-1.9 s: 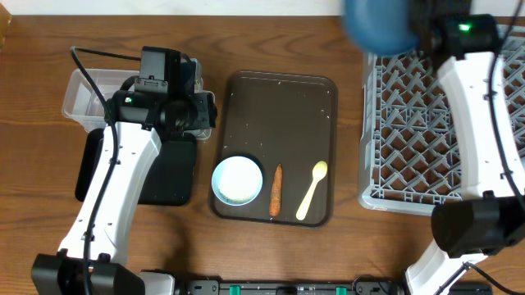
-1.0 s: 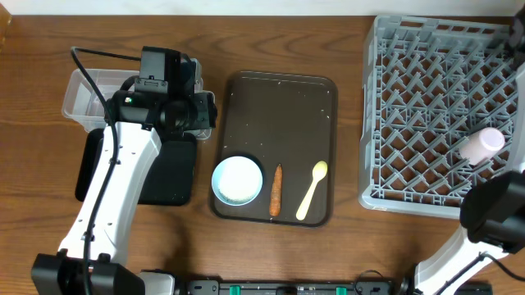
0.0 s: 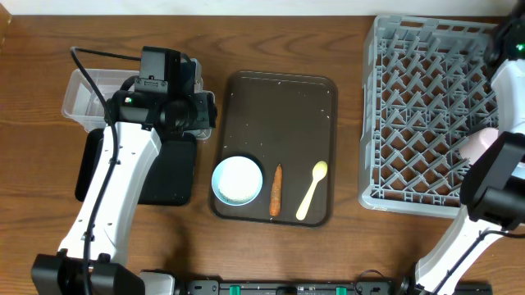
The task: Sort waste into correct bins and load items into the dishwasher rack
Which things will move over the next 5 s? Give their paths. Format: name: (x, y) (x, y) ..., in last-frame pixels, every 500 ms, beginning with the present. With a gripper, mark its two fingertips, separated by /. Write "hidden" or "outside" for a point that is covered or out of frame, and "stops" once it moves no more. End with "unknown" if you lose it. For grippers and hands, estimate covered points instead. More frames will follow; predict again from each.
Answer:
large dark blue bowl: hidden hidden (519, 65) (505, 62) (481, 69) (467, 74) stops
robot's right gripper: outside outside outside (498, 45)/outside (490, 41)/outside (376, 74)/(407, 65) (313, 129)/(337, 120) (298, 175)/(324, 172) (303, 178)/(328, 177) (303, 176)/(327, 175) (308, 167)/(328, 166)

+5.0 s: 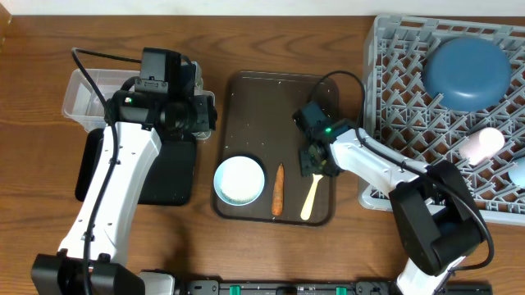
yellow plastic spoon: (313, 188) (315, 188) (316, 188) (313, 188) (317, 171) (353, 142) (382, 138) (385, 150) (379, 151) stops
robot's left gripper: (193, 117)/(214, 115) (193, 117)/(214, 115) (193, 117)/(214, 115) (193, 117)/(214, 115) (193, 117)/(214, 115) (193, 117)/(214, 115) (193, 117)/(214, 115) (193, 117)/(214, 115) (193, 117)/(214, 115) (210, 123)/(231, 123) (254, 154)/(274, 155)
robot's right gripper: (308, 167)/(328, 166) (311, 171)/(326, 170) (310, 168)/(321, 167) (307, 168)/(318, 168) (308, 160)/(318, 159) (346, 109)/(357, 109) (391, 113)/(401, 114) (380, 123)/(399, 124) (377, 106)/(400, 107) (342, 106)/(369, 100) (362, 102)/(391, 98)

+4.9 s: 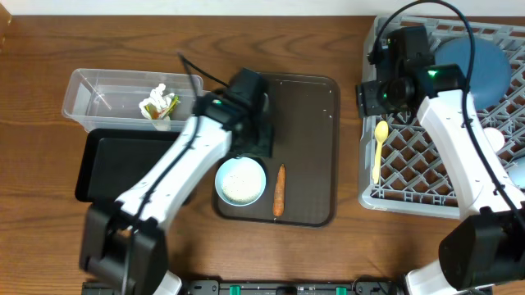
small light blue bowl: (240, 181) (240, 181) (242, 180) (240, 177) (235, 170) (218, 160) (186, 148) (160, 145) (146, 150) stops
white rice: (240, 182) (240, 182) (242, 181) (241, 178) (237, 172) (219, 162) (187, 151) (160, 151) (143, 172) (138, 182) (138, 182)
robot's left gripper: (249, 148)/(270, 149) (252, 169)/(272, 168) (259, 173)/(272, 173) (258, 172)/(268, 172) (259, 174)/(260, 174) (249, 160)/(250, 160) (213, 140)/(213, 140) (175, 133)/(175, 133) (148, 140)/(148, 139) stops

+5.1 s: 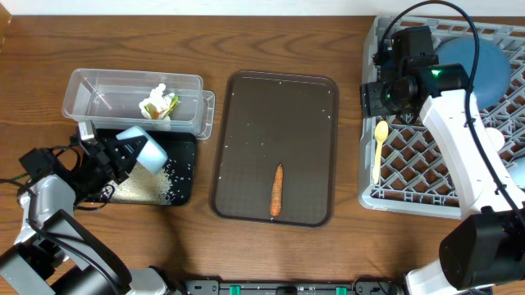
small light blue bowl: (144, 149) (140, 150) (140, 144) (139, 138) (180, 126) (220, 114) (261, 117) (271, 119) (273, 120) (273, 120) (292, 109)
robot's left gripper: (146, 140)/(146, 139) (143, 138)/(143, 137) (140, 132)/(140, 132) (143, 126)/(143, 125) (194, 115)/(194, 114) (244, 105)/(245, 105) (287, 117)/(288, 117) (271, 127)/(289, 127) (196, 125)/(215, 118) (181, 128)/(200, 119) (181, 128)/(200, 119)
robot's right gripper: (363, 104)/(392, 101) (363, 104)/(392, 101) (363, 104)/(392, 101) (363, 104)/(392, 101) (362, 103)/(392, 100) (362, 103)/(392, 100) (362, 103)/(392, 100) (358, 101)/(390, 98) (322, 91)/(350, 87) (286, 111)/(300, 108) (303, 110)/(303, 110)

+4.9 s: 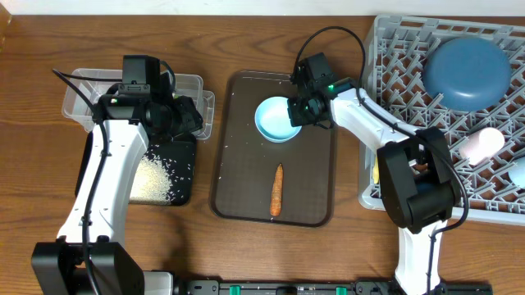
small light blue bowl: (278, 119) (348, 69) (444, 80) (459, 102) (449, 105) (451, 104) (449, 101) (452, 103) (452, 103) (429, 107) (418, 113)
robot's right gripper: (297, 114)/(297, 114) (374, 55)/(374, 55) (480, 77)/(480, 77) (475, 106)/(475, 106) (462, 104)/(462, 104) (469, 97)/(469, 97) (464, 93)/(464, 93) (467, 91)/(467, 91) (469, 95)/(469, 95) (437, 98)/(450, 91) (402, 113)/(430, 102)

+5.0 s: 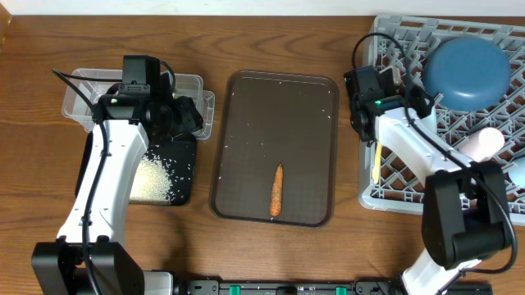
orange carrot: (276, 191) (276, 191) (276, 191) (276, 191) (276, 191) (276, 191) (276, 191) (271, 188) (211, 163) (157, 145) (135, 152)
robot's left gripper: (180, 128)/(200, 120) (181, 128)/(200, 120) (217, 145)/(243, 142) (249, 176)/(274, 180) (265, 191)/(289, 199) (264, 194)/(288, 201) (269, 200)/(282, 203) (266, 200)/(274, 202) (222, 162)/(232, 162) (147, 158)/(155, 152) (135, 168)/(141, 160)
robot's right gripper: (402, 113)/(430, 102) (369, 98)/(405, 90) (332, 102)/(372, 91) (348, 94)/(388, 93) (357, 94)/(398, 97) (357, 98)/(398, 101) stops

